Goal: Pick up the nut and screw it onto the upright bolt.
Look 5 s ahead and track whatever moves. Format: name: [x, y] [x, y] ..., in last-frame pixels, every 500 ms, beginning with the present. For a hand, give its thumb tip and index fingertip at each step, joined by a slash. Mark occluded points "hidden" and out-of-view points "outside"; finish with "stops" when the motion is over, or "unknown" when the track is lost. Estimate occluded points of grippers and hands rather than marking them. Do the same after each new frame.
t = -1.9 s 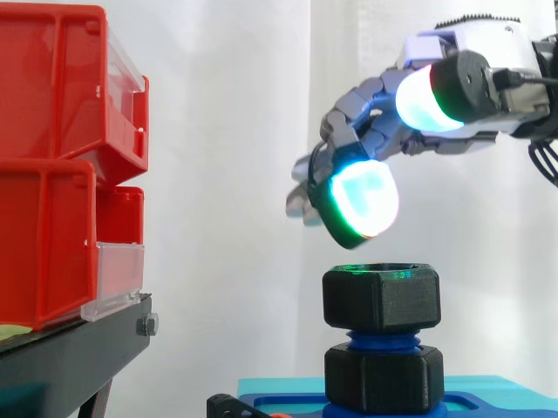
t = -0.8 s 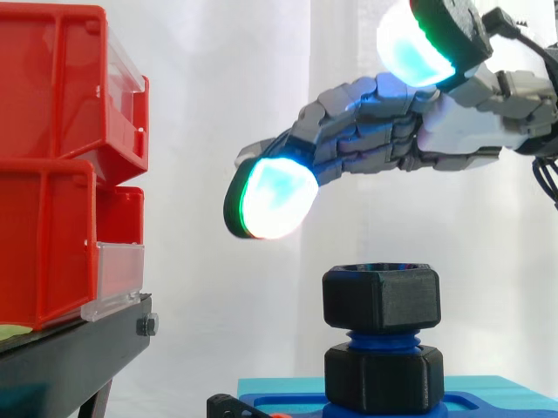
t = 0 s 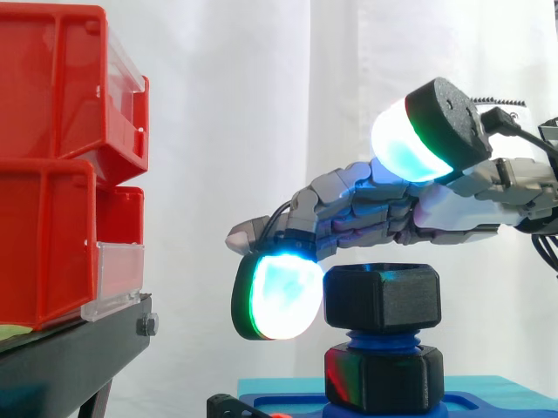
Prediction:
robot hand with glowing fingertips: [382, 136]/[281, 331] [381, 132]/[291, 327] [391, 138]/[317, 303] [396, 138]/[335, 286] [396, 97]/[293, 255] [396, 71]/[267, 245] [395, 81]/[270, 257] [396, 104]/[292, 274] [397, 123]/[299, 287] [401, 139]/[308, 300] [402, 148]/[334, 302]

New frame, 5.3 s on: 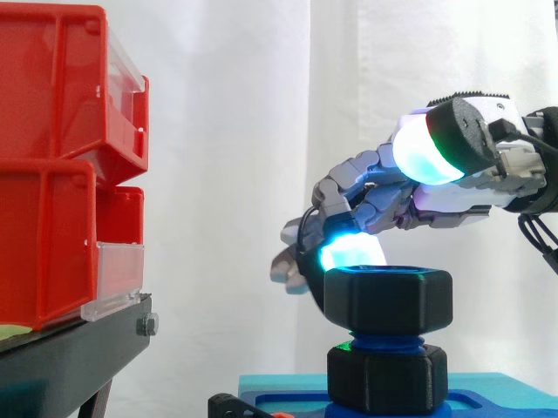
robot hand with glowing fingertips: [401, 146]/[364, 294] [404, 118]/[397, 249] [396, 119]/[324, 255] [391, 136]/[282, 273] [395, 146]/[286, 288] [399, 152]/[298, 295] [399, 149]/[300, 292] [398, 147]/[298, 289] [399, 154]/[309, 292] [404, 160]/[334, 291] [407, 161]/[356, 282]

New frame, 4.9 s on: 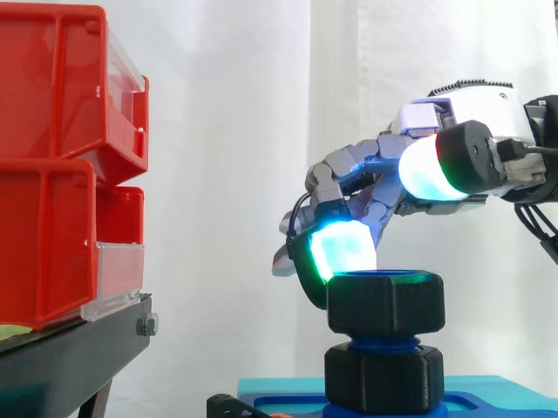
robot hand with glowing fingertips: [407, 166]/[354, 289] [406, 142]/[365, 254] [402, 105]/[333, 217] [397, 62]/[251, 192] [401, 88]/[239, 235] [409, 128]/[245, 279] [421, 141]/[254, 294] [439, 152]/[266, 304] [444, 163]/[277, 304] [445, 169]/[292, 303] [445, 173]/[308, 303]

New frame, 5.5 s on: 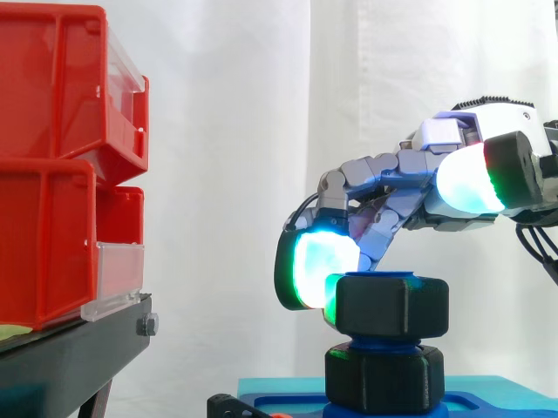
robot hand with glowing fingertips: [446, 177]/[324, 302] [436, 136]/[319, 262] [427, 103]/[308, 227] [425, 95]/[290, 243] [423, 85]/[276, 268] [425, 99]/[275, 292] [419, 129]/[267, 317] [413, 142]/[263, 327] [420, 160]/[283, 329] [426, 175]/[304, 319] [424, 160]/[326, 291]

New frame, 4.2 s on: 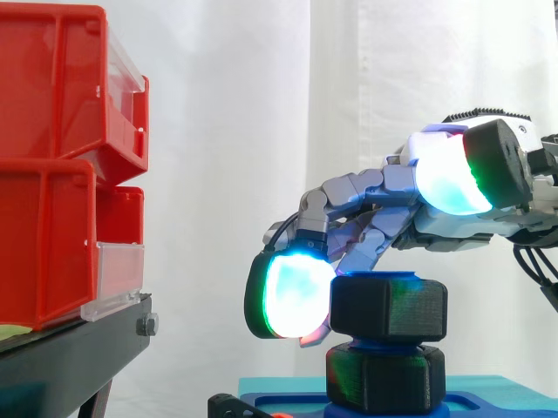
robot hand with glowing fingertips: [425, 171]/[296, 330] [427, 179]/[310, 311] [421, 148]/[336, 278] [415, 118]/[362, 245] [406, 111]/[337, 235] [396, 137]/[257, 261] [404, 144]/[259, 284] [415, 155]/[265, 308] [438, 175]/[286, 330] [438, 176]/[294, 322] [443, 205]/[305, 336]

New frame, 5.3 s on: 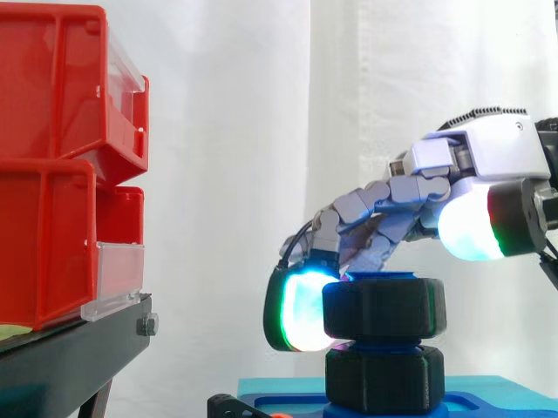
robot hand with glowing fingertips: [446, 223]/[312, 344] [449, 206]/[324, 322] [448, 181]/[323, 296] [431, 134]/[281, 264] [429, 118]/[278, 284] [431, 135]/[308, 299] [434, 152]/[338, 315] [434, 153]/[349, 312] [433, 129]/[332, 280] [431, 105]/[315, 249] [420, 84]/[286, 233]

